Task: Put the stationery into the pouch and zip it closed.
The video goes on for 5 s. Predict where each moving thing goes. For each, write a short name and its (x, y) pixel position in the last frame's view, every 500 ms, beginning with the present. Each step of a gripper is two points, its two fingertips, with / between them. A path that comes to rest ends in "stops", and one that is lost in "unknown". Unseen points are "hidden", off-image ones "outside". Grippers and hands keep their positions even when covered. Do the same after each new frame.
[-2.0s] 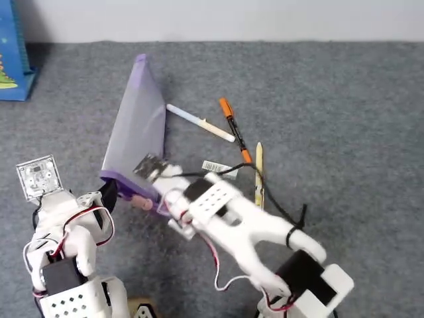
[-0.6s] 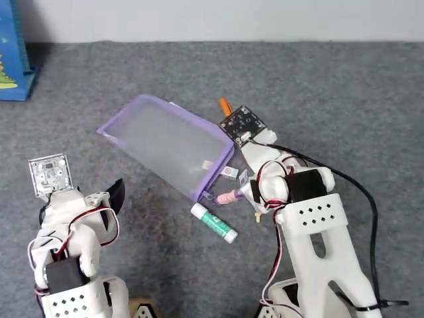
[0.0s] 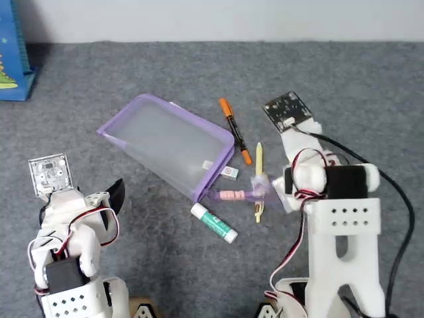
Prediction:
purple mesh zipper pouch: (170, 144) (170, 144) (170, 144) (169, 144) (169, 143) (168, 139) (168, 142) (166, 145) (164, 142) (158, 134) (166, 136)
left gripper: (78, 187)/(122, 178) (78, 187)/(122, 178) (79, 187)/(122, 178) (79, 187)/(122, 178) (79, 187)/(123, 178) (89, 186)/(133, 182) (119, 183)/(165, 190) (133, 178)/(178, 191) (129, 174)/(172, 186) (130, 172)/(150, 180) (125, 172)/(132, 176)
right gripper: (287, 187)/(302, 180) (237, 188)/(261, 172) (223, 187)/(246, 170) (217, 185)/(238, 168) (212, 183)/(230, 166) (207, 172)/(215, 164) (199, 171)/(204, 166) (189, 176)/(193, 172) (188, 177)/(193, 172) (174, 184)/(179, 180) (176, 197)/(181, 192)

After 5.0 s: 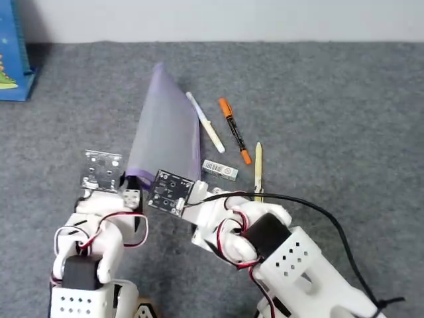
purple mesh zipper pouch: (166, 136) (170, 144) (174, 152) (179, 156) (184, 157) (188, 159) (179, 163) (161, 170) (149, 181) (143, 176) (144, 174)
blue and cream pen: (205, 123) (209, 121) (213, 119) stops
left gripper: (125, 172)/(132, 176) (118, 172)/(129, 176) (110, 172)/(126, 176) (112, 175)/(128, 177) (119, 178)/(133, 179) (126, 182)/(139, 181) (120, 185)/(131, 183) (107, 186)/(115, 185) (96, 181)/(104, 180) (92, 169)/(100, 168) (93, 169)/(101, 168)
right gripper: (176, 197)/(181, 192) (193, 193)/(197, 188) (209, 188)/(213, 183) (217, 186)/(221, 182) (219, 186)/(224, 182) (222, 186)/(226, 182) (227, 185)/(232, 181) (235, 184)/(240, 179) (258, 196)/(297, 163) (265, 169)/(299, 154) (252, 151)/(279, 144)

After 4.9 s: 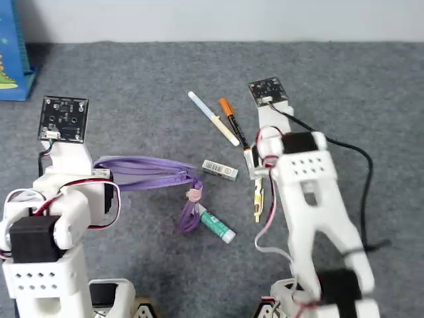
yellow pen: (259, 182) (258, 184) (262, 186) (276, 185) (265, 172) (236, 163) (199, 154) (169, 152) (166, 179) stops
right gripper: (252, 150)/(282, 142) (251, 157)/(270, 151) (254, 162)/(264, 159) (268, 160)/(276, 158) (258, 154)/(269, 150) (229, 146)/(247, 139) (194, 143)/(214, 136) (164, 138)/(188, 124) (162, 146)/(200, 119) (202, 143)/(237, 127) (232, 141)/(265, 134)

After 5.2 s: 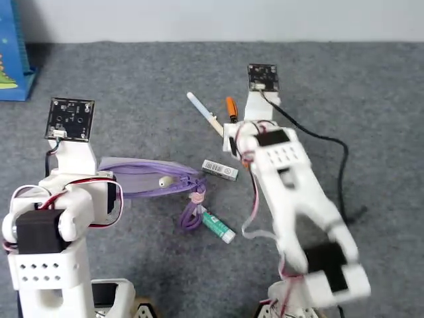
orange and black marker: (237, 131) (236, 131) (227, 132) (228, 142) (230, 146) (229, 146) (228, 146) (228, 146) (240, 165) (253, 195) (259, 211)
yellow pen: (164, 182) (152, 179) (150, 179) (150, 179) (150, 179) (150, 179) (150, 179) (150, 179) (150, 179) (147, 179) (145, 180)
right gripper: (231, 141)/(262, 136) (223, 135)/(251, 132) (221, 134)/(238, 132) (232, 151)/(245, 147) (253, 156)/(271, 150) (246, 157)/(265, 150) (228, 157)/(246, 150) (228, 156)/(238, 151) (237, 165)/(244, 161) (246, 186)/(256, 181) (244, 194)/(261, 185)

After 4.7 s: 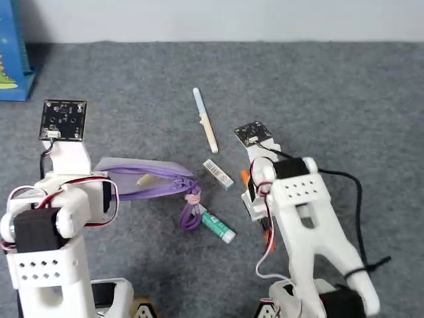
orange and black marker: (258, 210) (260, 213) (260, 212) (259, 206) (258, 195) (218, 186) (178, 176) (151, 167) (144, 174) (144, 180) (144, 180)
yellow pen: (146, 180) (144, 180) (144, 180) (144, 180) (144, 180) (144, 180) (144, 180) (143, 180) (121, 175) stops
right gripper: (250, 197)/(262, 191) (239, 190)/(260, 180) (244, 190)/(256, 184) (243, 187)/(255, 182) (239, 182)/(255, 176) (203, 177)/(221, 169) (166, 172)/(187, 161) (141, 162)/(156, 151) (138, 164)/(156, 144) (184, 167)/(205, 150) (212, 172)/(234, 160)

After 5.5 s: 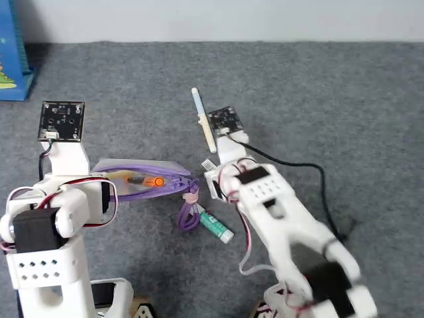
eraser with barcode sleeve: (217, 174) hidden hidden hidden (210, 181) (171, 177) (142, 174) (133, 167) (136, 167) (140, 169) (144, 170)
right gripper: (212, 178)/(234, 166) (211, 178)/(225, 169) (232, 186)/(242, 179) (225, 189)/(239, 181) (202, 186)/(218, 175) (161, 181)/(178, 168) (132, 179)/(148, 164) (122, 171)/(138, 158) (125, 168)/(143, 149) (128, 167)/(146, 148) (132, 167)/(147, 154)

